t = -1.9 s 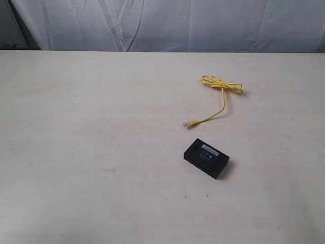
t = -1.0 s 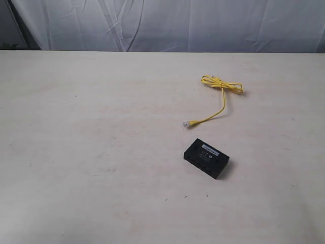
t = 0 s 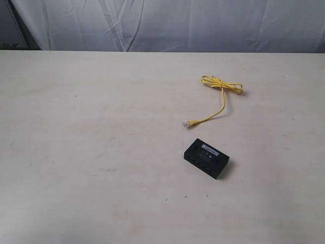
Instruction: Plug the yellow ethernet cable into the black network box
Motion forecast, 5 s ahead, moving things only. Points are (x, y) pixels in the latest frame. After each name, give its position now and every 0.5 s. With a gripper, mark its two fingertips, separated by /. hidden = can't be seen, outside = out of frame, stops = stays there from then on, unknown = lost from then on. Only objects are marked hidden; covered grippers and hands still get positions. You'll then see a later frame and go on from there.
robot's left gripper: outside outside outside outside outside outside outside outside outside (79, 85)/(79, 85) (143, 96)/(144, 97)
robot's right gripper: outside outside (281, 72)/(281, 72) (242, 107)/(242, 107) (223, 138)/(223, 138) (221, 152)/(221, 152) (216, 158)/(216, 158) (222, 160)/(222, 160) (220, 154)/(220, 154) (221, 151)/(221, 151) (236, 134)/(236, 134)

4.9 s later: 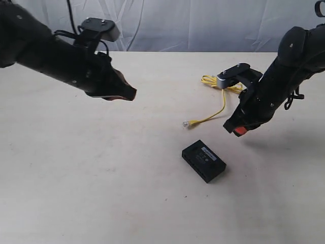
yellow ethernet cable: (217, 95) (217, 95) (217, 95) (217, 95) (217, 95) (215, 93) (199, 78) (160, 70) (89, 82) (69, 124) (76, 147)
robot's left gripper: (132, 94)/(133, 94) (166, 92)/(177, 102) (202, 100)/(216, 116) (212, 98)/(228, 112) (214, 97)/(227, 109) (213, 103)/(224, 115) (214, 89)/(215, 90) (162, 68)/(164, 69) (100, 78)/(102, 78) (94, 118)/(96, 118) (89, 135)/(114, 125)
robot's right gripper: (234, 134)/(234, 134) (255, 130)/(255, 130) (260, 125)/(260, 125) (259, 124)/(259, 124) (259, 123)/(259, 123) (258, 122)/(258, 122) (258, 122)/(258, 122) (258, 121)/(258, 121) (255, 119)/(255, 119) (240, 122)/(240, 122) (233, 125)/(233, 125)

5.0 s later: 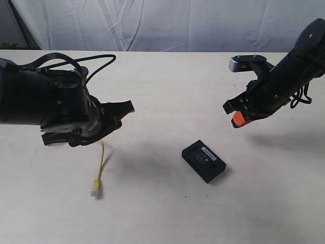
yellow ethernet cable: (76, 147) (76, 147) (76, 147) (76, 147) (76, 147) (68, 150) (58, 157) (40, 190) (74, 200) (98, 204) (102, 212)
robot's left gripper: (89, 135)/(114, 125) (91, 92)/(98, 108) (100, 122)/(88, 136) (106, 153)/(84, 168) (113, 171)/(90, 185) (112, 176)/(88, 187) (104, 180)/(98, 185) (117, 160)/(119, 166) (140, 165)/(143, 170) (163, 166)/(166, 172) (168, 171)/(171, 176)
robot's right gripper: (233, 125)/(233, 125) (232, 127)/(232, 127) (233, 130)/(233, 130) (233, 130)/(233, 130) (232, 130)/(232, 130) (232, 129)/(232, 129) (231, 129)/(231, 129) (232, 129)/(232, 129) (231, 129)/(231, 129) (220, 139)/(220, 139) (225, 133)/(225, 133)

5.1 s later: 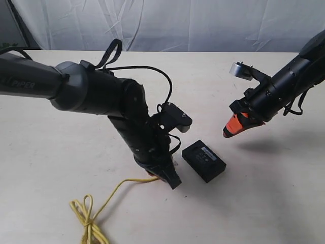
yellow ethernet cable: (102, 214) (107, 213) (111, 212) (115, 211) (115, 211) (115, 211) (115, 211) (115, 211) (115, 211) (108, 213) (114, 209)
robot's left gripper: (165, 172)/(169, 177) (164, 172)/(167, 177) (176, 175)/(179, 180) (159, 156)/(172, 182) (168, 169)/(171, 196) (178, 160)/(180, 188) (176, 165)/(178, 191) (176, 170)/(178, 188) (177, 179)/(177, 185) (162, 169)/(165, 174) (167, 171)/(170, 176)
robot's right gripper: (223, 134)/(223, 134) (220, 142)/(220, 142) (216, 151)/(216, 151) (216, 150)/(216, 150) (216, 150)/(216, 150) (216, 150)/(216, 150) (216, 150)/(216, 150) (216, 150)/(216, 150) (216, 150)/(216, 150) (216, 150)/(216, 150) (212, 152)/(212, 152)

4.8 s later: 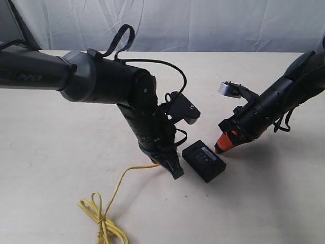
yellow ethernet cable: (113, 208) (117, 209) (121, 210) (123, 209) (127, 206) (128, 205) (129, 205) (130, 203) (129, 204) (129, 205) (132, 203)
black network box: (204, 161) (204, 161) (204, 160) (204, 160) (204, 159) (205, 158) (205, 157) (204, 156) (203, 157) (203, 157) (205, 155)
robot's left gripper: (168, 161)/(171, 166) (172, 166)/(176, 171) (175, 165)/(179, 169) (177, 165)/(180, 170) (177, 160)/(180, 165) (176, 160)/(179, 165) (178, 161)/(181, 166) (180, 156)/(183, 161) (180, 158)/(182, 163) (179, 160)/(181, 165) (181, 158)/(184, 163)
robot's right gripper: (215, 150)/(215, 150) (210, 153)/(210, 153) (210, 153)/(210, 153) (210, 152)/(210, 152) (211, 152)/(211, 152) (210, 151)/(210, 151) (210, 151)/(210, 151) (209, 150)/(209, 150) (208, 149)/(208, 149) (204, 146)/(204, 146) (205, 145)/(205, 145)

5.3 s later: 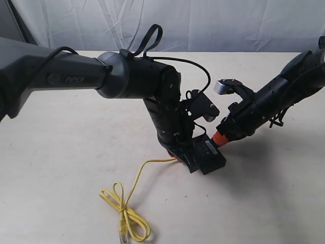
yellow ethernet cable: (134, 201) (137, 199) (141, 196) stops
black network box: (207, 154) (209, 152) (211, 151) stops
robot's left gripper: (184, 155)/(186, 160) (190, 148)/(193, 153) (183, 141)/(197, 163) (135, 104)/(135, 104) (62, 78)/(63, 78) (19, 42)/(19, 42) outside outside outside outside outside
robot's right gripper: (209, 145)/(209, 145) (220, 142)/(220, 142) (229, 133)/(229, 133) (266, 109)/(266, 109) (300, 98)/(300, 98) outside outside outside outside stops

